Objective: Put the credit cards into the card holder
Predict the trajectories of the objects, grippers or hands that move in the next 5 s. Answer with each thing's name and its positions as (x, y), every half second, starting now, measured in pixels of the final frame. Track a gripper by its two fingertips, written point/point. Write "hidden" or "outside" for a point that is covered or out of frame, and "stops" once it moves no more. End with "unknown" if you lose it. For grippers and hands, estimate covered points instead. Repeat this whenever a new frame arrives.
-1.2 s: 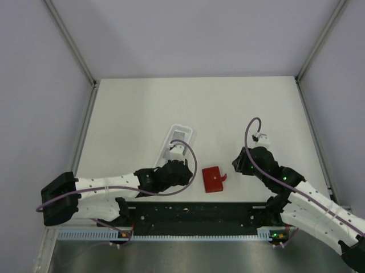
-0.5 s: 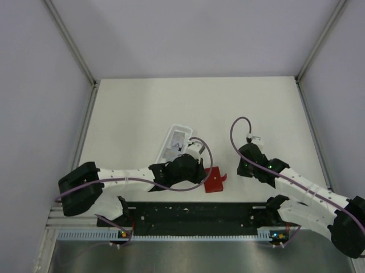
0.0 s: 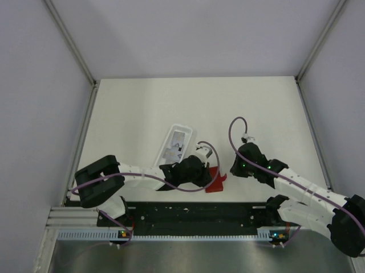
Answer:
robot's right gripper: (231, 170)/(232, 170) (228, 173)/(228, 173) (223, 175)/(223, 175) (219, 176)/(219, 176) (217, 176)/(218, 176) (216, 176)/(218, 176) (216, 176)/(217, 176) (215, 176)/(216, 176) (214, 176)/(215, 176) (212, 176)/(213, 176) (211, 175)/(212, 175)

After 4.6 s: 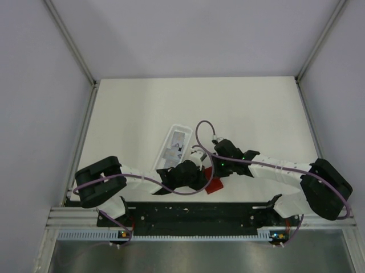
robot's left gripper: (209, 183)/(209, 183) (208, 183)/(208, 183) (208, 183)/(208, 183) (208, 183)/(208, 183) (207, 183)/(207, 183) (207, 184)/(207, 184) (207, 184)/(207, 184) (206, 184)/(206, 184) (205, 185)/(205, 185) (198, 173)/(200, 173) (148, 147)/(167, 147)
robot's right gripper: (212, 176)/(213, 175) (211, 175)/(212, 175) (211, 176)/(212, 176) (212, 176)/(212, 176) (212, 176)/(212, 176) (212, 177)/(212, 177) (212, 177)/(213, 177) (213, 178)/(213, 178) (217, 180)/(222, 180) (217, 171)/(227, 170) (222, 158)/(237, 158)

